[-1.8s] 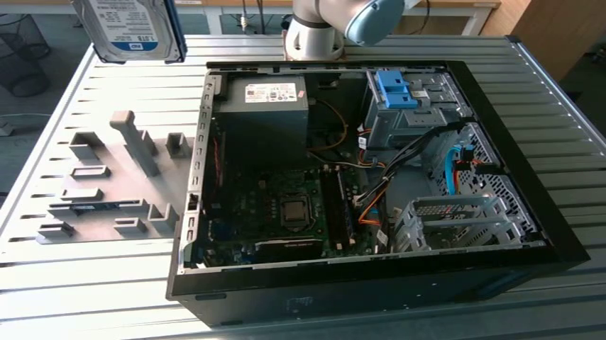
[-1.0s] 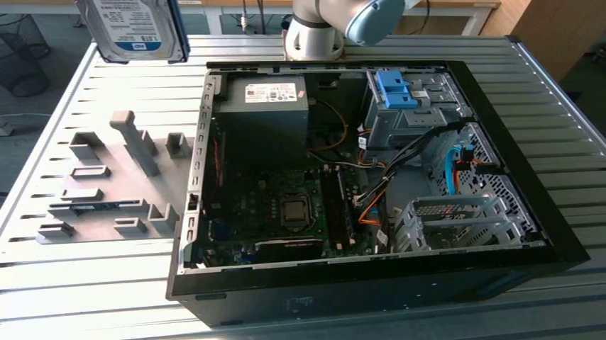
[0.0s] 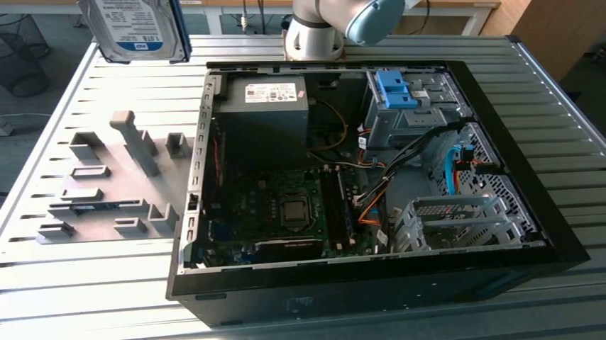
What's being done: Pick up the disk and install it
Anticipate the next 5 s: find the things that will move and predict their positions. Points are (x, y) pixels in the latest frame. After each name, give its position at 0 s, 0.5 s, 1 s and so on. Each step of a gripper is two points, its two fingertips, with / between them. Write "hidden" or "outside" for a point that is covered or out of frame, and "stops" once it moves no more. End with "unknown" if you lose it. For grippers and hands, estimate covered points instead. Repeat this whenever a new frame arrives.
hard disk in blue caddy: (133, 11) (134, 11) (136, 11) (138, 11) (140, 11) (141, 11) (143, 11) (145, 11) (146, 11) stops

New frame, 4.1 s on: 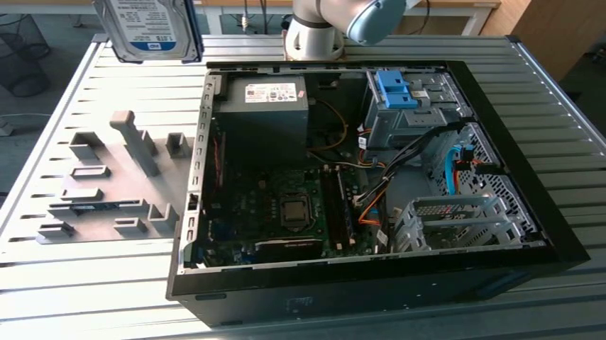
hard disk in blue caddy: (147, 11) (149, 11) (151, 11) (153, 11) (154, 11) (156, 11) (159, 11) stops

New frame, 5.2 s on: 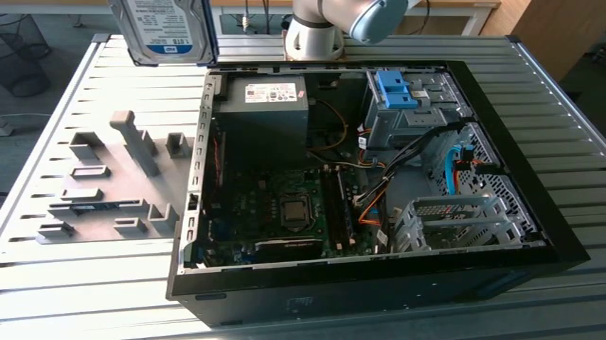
hard disk in blue caddy: (163, 14) (163, 15) (163, 17) (163, 18) (163, 19) (166, 20) (171, 20) (177, 21) (181, 21) (183, 21) (186, 21)

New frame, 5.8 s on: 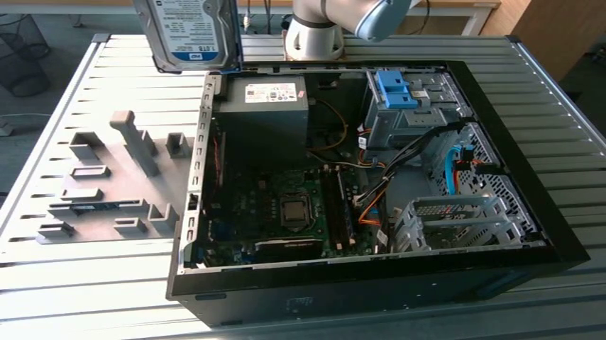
hard disk in blue caddy: (188, 21) (190, 21) (191, 21) (194, 21) (196, 21) (199, 21) (200, 23) (201, 25) (203, 27) (207, 28) (212, 28)

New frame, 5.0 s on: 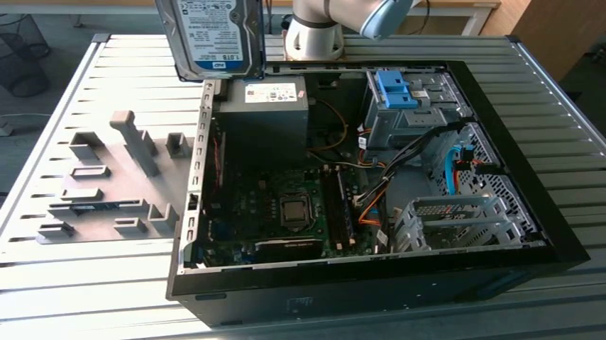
hard disk in blue caddy: (212, 28) (216, 28) (219, 28) (226, 29) (232, 31) (233, 34) (235, 37) (239, 39) (244, 40) (249, 40) (253, 40)
gripper: outside outside outside outside outside outside/(202, 1) outside/(202, 4) outside/(205, 6) outside/(213, 6) outside/(219, 6) outside/(223, 6)

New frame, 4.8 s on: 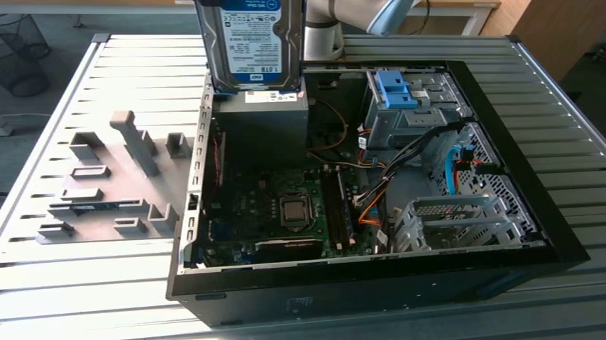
hard disk in blue caddy: (252, 40) (254, 40) (255, 41) (256, 45) (267, 49) (293, 49) (317, 49) (337, 49) (344, 49) stops
gripper: outside/(221, 6) outside/(224, 6) outside/(225, 6) outside/(224, 13) (240, 2)/(238, 16) (262, 3)/(262, 16) (284, 3)/(285, 16) (311, 3)/(314, 16) (317, 3)/(320, 16) stops

